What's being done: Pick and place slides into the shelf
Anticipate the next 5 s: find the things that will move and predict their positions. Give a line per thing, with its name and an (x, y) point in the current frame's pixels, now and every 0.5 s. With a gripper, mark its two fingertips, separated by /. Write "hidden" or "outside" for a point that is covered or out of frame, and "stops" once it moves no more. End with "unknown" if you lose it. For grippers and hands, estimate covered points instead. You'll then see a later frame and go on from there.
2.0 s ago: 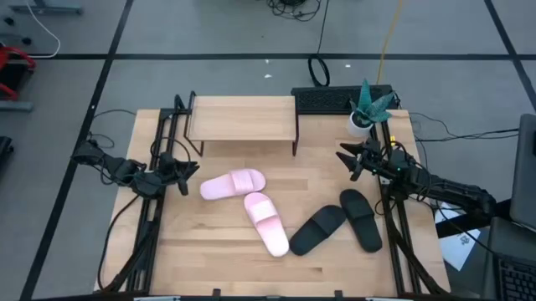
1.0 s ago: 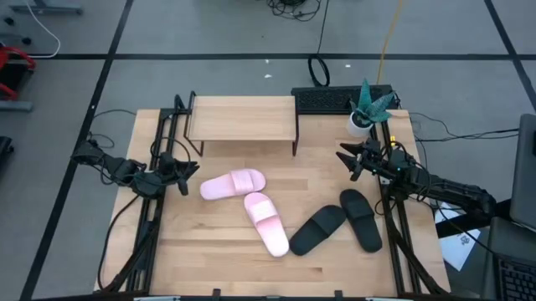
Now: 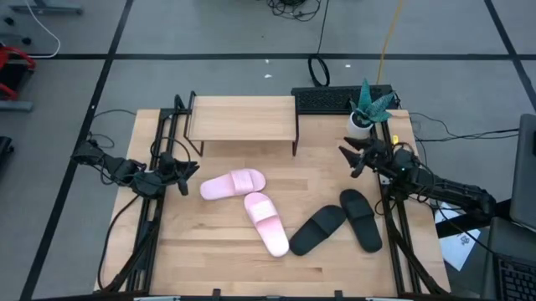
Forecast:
robot's left gripper: (198, 163)/(200, 167) (200, 159)/(201, 161) (195, 154)/(194, 158) (218, 169)/(219, 174) (225, 179)/(226, 185) (231, 180)/(230, 185) (236, 182)/(235, 186) (230, 184)/(228, 188) (233, 182)/(231, 185) (236, 183)/(234, 186) (240, 185)/(238, 188)
robot's right gripper: (339, 147)/(343, 139) (375, 147)/(369, 136) (384, 138)/(377, 127) (389, 127)/(380, 112) (371, 125)/(361, 109) (373, 123)/(363, 107) (373, 123)/(363, 107) (373, 123)/(363, 107) (371, 123)/(361, 107) (369, 123)/(360, 108) (363, 124)/(354, 109)

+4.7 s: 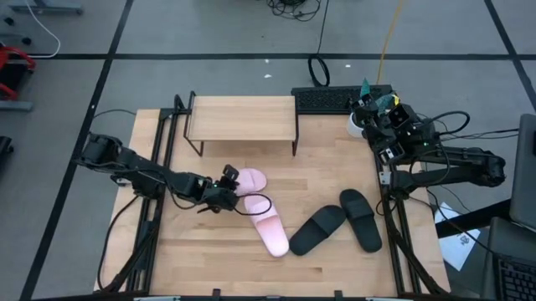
pink slide sandal: (234, 184) (233, 184) (238, 170) (241, 151) (230, 122) (219, 94) (213, 84) (204, 99) (204, 104) (208, 107) (208, 110)
robot's left gripper: (238, 184)/(236, 187) (240, 184)/(239, 186) (235, 176)/(235, 177) (235, 132)/(235, 132) (226, 88)/(226, 88) (215, 67)/(215, 67) (214, 77)/(214, 77) (199, 94)/(199, 94) (207, 91)/(207, 91) (209, 96)/(209, 96) (210, 96)/(210, 96)
robot's right gripper: (366, 124)/(357, 108) (362, 124)/(353, 109) (360, 121)/(352, 106) (358, 119)/(350, 105) (358, 119)/(350, 105) (356, 119)/(346, 107) (354, 120)/(345, 107) (354, 119)/(345, 106) (353, 111)/(346, 99) stops

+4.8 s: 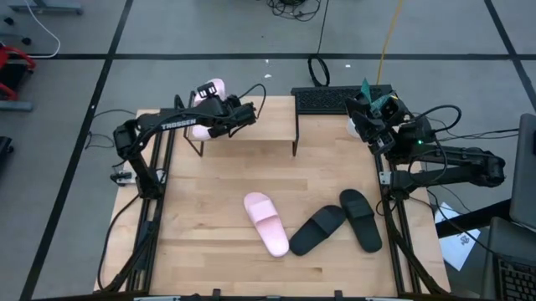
pink slide sandal: (209, 110) (206, 111) (204, 113) (202, 115) (202, 115) (202, 115) (205, 116) (206, 117) (207, 117) (208, 118) (210, 121)
robot's left gripper: (210, 96)/(210, 96) (207, 97)/(207, 97) (206, 99)/(206, 99) (203, 104)/(203, 104) (205, 106)/(205, 107) (206, 107)/(208, 112) (208, 104)/(213, 113) (209, 104)/(214, 114) (209, 104)/(215, 116) stops

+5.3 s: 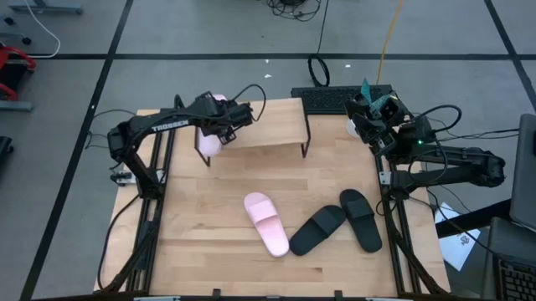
robot's left gripper: (211, 107)/(220, 122) (212, 109)/(221, 125) (223, 123)/(233, 141) (235, 161)/(241, 179) (219, 194)/(227, 209) (189, 231)/(198, 242) (186, 235)/(194, 245) (187, 234)/(194, 245) (187, 233)/(194, 243) stops
robot's right gripper: (354, 113)/(346, 101) (354, 113)/(346, 101) (354, 113)/(346, 101) (338, 127)/(332, 113) (350, 202)/(337, 186) (295, 250)/(287, 235) (283, 244)/(278, 230) (276, 233)/(273, 220) (272, 223)/(271, 210) (272, 222)/(272, 209) (274, 219)/(274, 206)

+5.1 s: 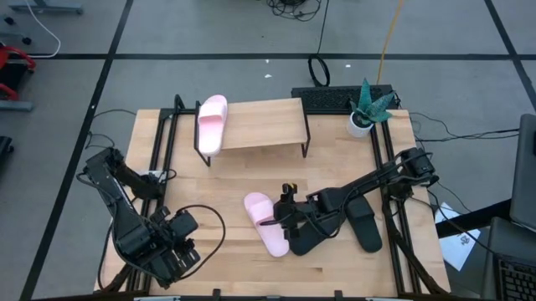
pink slide sandal: (266, 224) (266, 224) (266, 220) (267, 220) (263, 207) (254, 166) (249, 131) (243, 121) (243, 111) (242, 113) (240, 121)
robot's left gripper: (186, 230)/(192, 240) (186, 231)/(192, 240) (186, 230)/(192, 240) (186, 230)/(192, 240) (182, 230)/(188, 239) (165, 229)/(172, 237) (170, 225)/(176, 234) stops
robot's right gripper: (274, 219)/(274, 207) (270, 217)/(270, 205) (270, 211)/(271, 205) (271, 205)/(271, 204) (265, 199)/(265, 199) (260, 145)/(260, 145) (260, 114)/(260, 114) (253, 108)/(253, 108) (254, 95)/(254, 95) (247, 102)/(247, 102) (248, 109)/(248, 108)

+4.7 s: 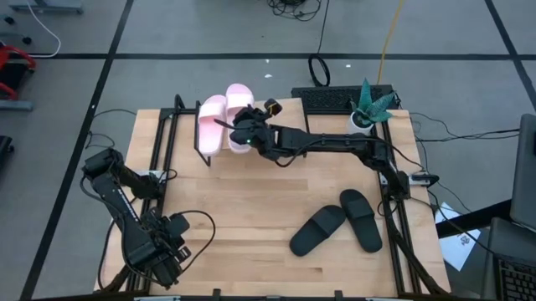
robot's right gripper: (249, 105)/(249, 105) (247, 111)/(247, 111) (247, 114)/(247, 114) (249, 112)/(249, 112) (244, 120)/(244, 120) (239, 121)/(240, 120) (237, 124)/(240, 120) (235, 125)/(241, 118) (231, 123)/(238, 115) (230, 125)/(237, 116) (224, 133)/(230, 123)

